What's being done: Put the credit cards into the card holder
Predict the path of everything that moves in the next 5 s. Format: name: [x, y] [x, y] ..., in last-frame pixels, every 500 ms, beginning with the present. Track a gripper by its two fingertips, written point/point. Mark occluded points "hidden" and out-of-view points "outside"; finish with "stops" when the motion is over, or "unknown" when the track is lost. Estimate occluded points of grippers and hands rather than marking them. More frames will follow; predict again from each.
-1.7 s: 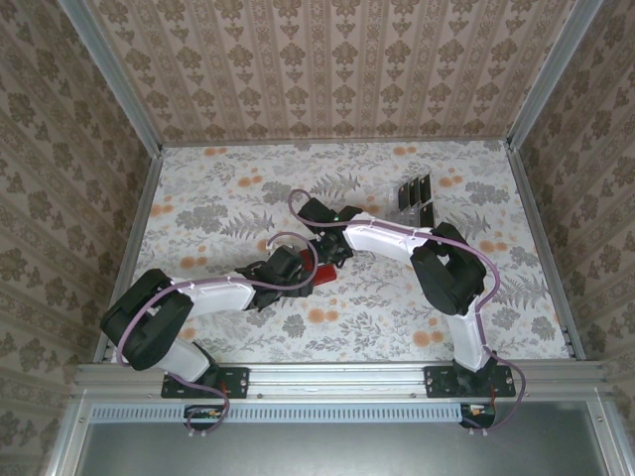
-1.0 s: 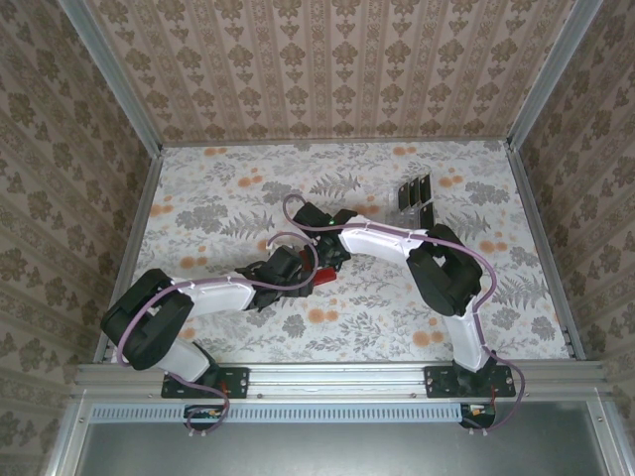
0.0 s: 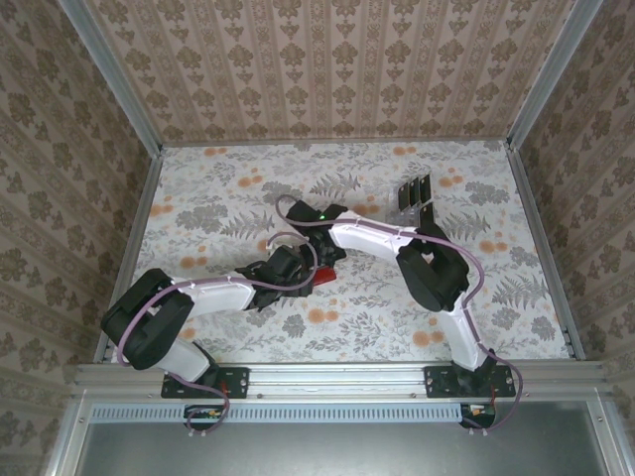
robot's left gripper: [271, 279]/[304, 280] [271, 279]/[303, 280] [271, 279]/[303, 280] [271, 279]/[303, 281] [271, 278]/[303, 279] [271, 279]/[303, 280] [271, 279]/[303, 280] [270, 277]/[300, 272] [252, 266]/[280, 252] stops
robot's right gripper: [321, 264]/[322, 263] [317, 259]/[317, 259] [320, 255]/[321, 255] [324, 250]/[324, 250] [324, 247]/[325, 247] [322, 248]/[323, 248] [318, 252]/[319, 252] [317, 255]/[318, 255] [317, 256]/[317, 256] [309, 254]/[319, 251] [312, 253]/[322, 250]

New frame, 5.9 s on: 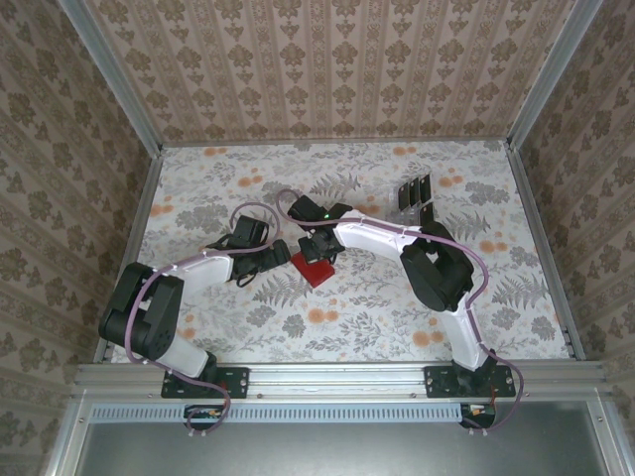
red card holder: [313, 268] [313, 268] [313, 268] [313, 268] [311, 269] [310, 271] [309, 273] [309, 274] [307, 276] stops
robot's right gripper: [317, 254]/[317, 254] [317, 254]/[317, 253] [315, 257]/[316, 257] [315, 259]/[316, 259] [313, 263]/[313, 263] [310, 265]/[311, 265] [311, 266]/[312, 266] [308, 265]/[308, 265] stops

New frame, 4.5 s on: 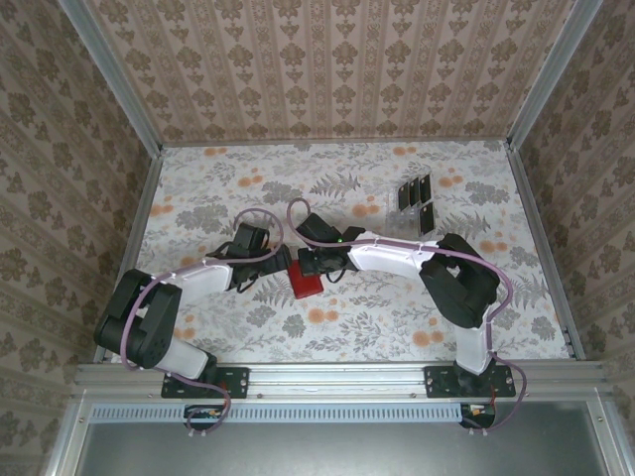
robot's left gripper: [255, 266]/[284, 258] [255, 266]/[285, 258] [255, 267]/[285, 259] [255, 267]/[285, 259] [255, 266]/[285, 259] [255, 266]/[285, 259] [255, 266]/[285, 259] [255, 266]/[285, 259] [254, 264]/[284, 255] [246, 245]/[275, 235] [206, 215]/[239, 203]
robot's right gripper: [307, 265]/[307, 265] [305, 265]/[305, 265] [303, 268]/[304, 267] [305, 270]/[305, 270] [303, 272]/[304, 272] [305, 274]/[306, 274] [303, 279]/[303, 279] [303, 279]/[304, 278] [290, 278]/[305, 273] [291, 257]/[313, 250] [366, 200]/[403, 203]

